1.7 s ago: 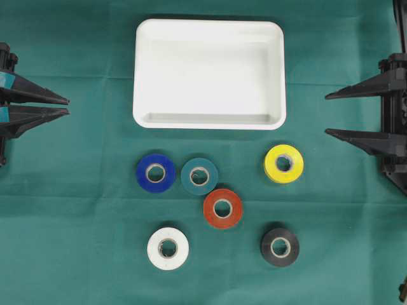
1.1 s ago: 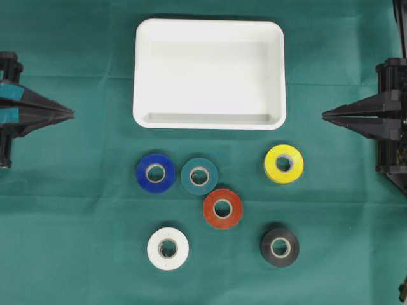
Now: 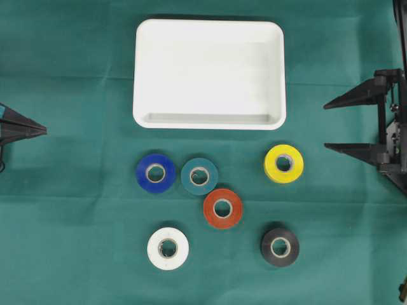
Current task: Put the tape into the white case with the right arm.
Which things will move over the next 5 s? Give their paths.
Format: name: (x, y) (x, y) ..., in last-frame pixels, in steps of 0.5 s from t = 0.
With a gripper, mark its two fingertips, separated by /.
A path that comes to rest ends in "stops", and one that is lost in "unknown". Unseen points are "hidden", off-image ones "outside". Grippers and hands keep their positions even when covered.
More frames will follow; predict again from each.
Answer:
robot's right gripper: (331, 143)/(332, 110) (335, 151)/(333, 117) (337, 180)/(330, 146) (320, 184)/(313, 150) (259, 190)/(253, 156) (190, 196)/(184, 163) (163, 203)/(157, 170) (165, 204)/(160, 173) (166, 206)/(161, 176) (165, 205)/(160, 176) (165, 200)/(163, 173)

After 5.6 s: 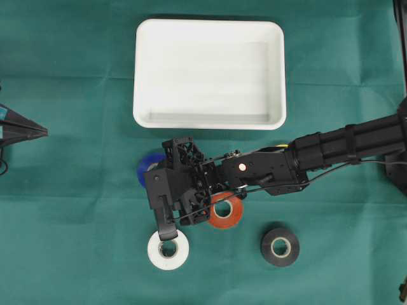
blue tape roll: (156, 172) (155, 155) (153, 138) (154, 110) (167, 55) (169, 55) (170, 63) stops
robot's right gripper: (162, 187)/(162, 182) (160, 188)/(159, 183) (158, 183)/(158, 178) (159, 124)/(159, 119) (170, 66)/(171, 61) (170, 66)/(171, 60) (169, 78)/(176, 49) (225, 83)/(232, 53) (286, 98)/(292, 67) (315, 123)/(320, 92) (332, 159)/(329, 126)

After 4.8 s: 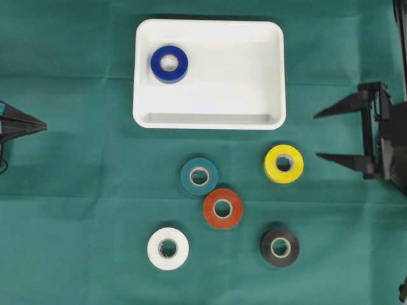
robot's right gripper: (323, 153)/(322, 121) (337, 158)/(335, 126) (327, 184)/(319, 152) (292, 206)/(282, 175) (256, 227)/(245, 197) (243, 236)/(231, 207) (240, 235)/(229, 208) (239, 233)/(229, 208) (232, 223)/(230, 218) (232, 221)/(230, 216) (232, 219)/(230, 214)

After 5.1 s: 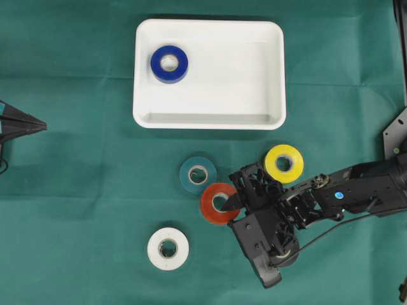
red tape roll: (220, 203) (213, 148) (216, 84) (221, 60) stops
robot's right gripper: (231, 217)/(229, 212) (221, 164)/(221, 159) (220, 99)/(221, 94) (225, 70)/(226, 66) (222, 82)/(228, 56) (244, 82)/(252, 53) (302, 100)/(309, 69) (331, 103)/(340, 73) (330, 141)/(332, 109) (337, 170)/(331, 139) (333, 171)/(328, 140)

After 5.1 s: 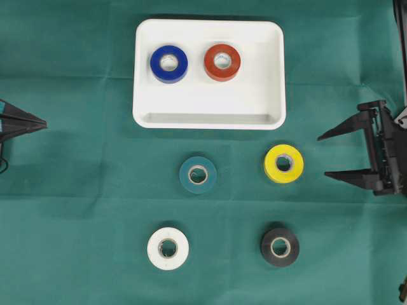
teal tape roll: (198, 175) (198, 175) (198, 175) (198, 175) (198, 175) (198, 175) (198, 175) (197, 175) (197, 163) (197, 133) (198, 104)
robot's right gripper: (330, 171)/(325, 140) (296, 176)/(289, 145) (244, 182)/(238, 152) (211, 192)/(204, 162) (206, 195)/(199, 166) (209, 199)/(202, 171) (209, 200)/(202, 173) (203, 189)/(202, 185) (202, 188)/(201, 184) (198, 175)/(197, 170) (197, 141)/(197, 136)

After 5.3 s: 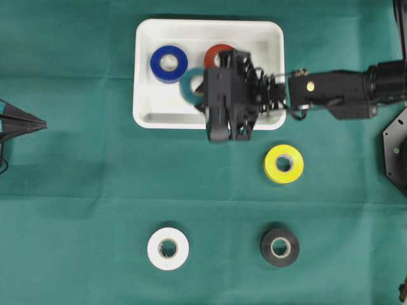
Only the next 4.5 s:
teal tape roll: (198, 86) (212, 45) (246, 49) (252, 52) (253, 57) (254, 62) stops
robot's right gripper: (201, 98)/(202, 94) (212, 59)/(213, 55) (247, 63)/(248, 59) (252, 66)/(253, 62) (250, 75)/(259, 49) (275, 83)/(284, 57) (311, 96)/(320, 69) (310, 111)/(317, 84) (313, 166)/(310, 137) (325, 187)/(317, 159)

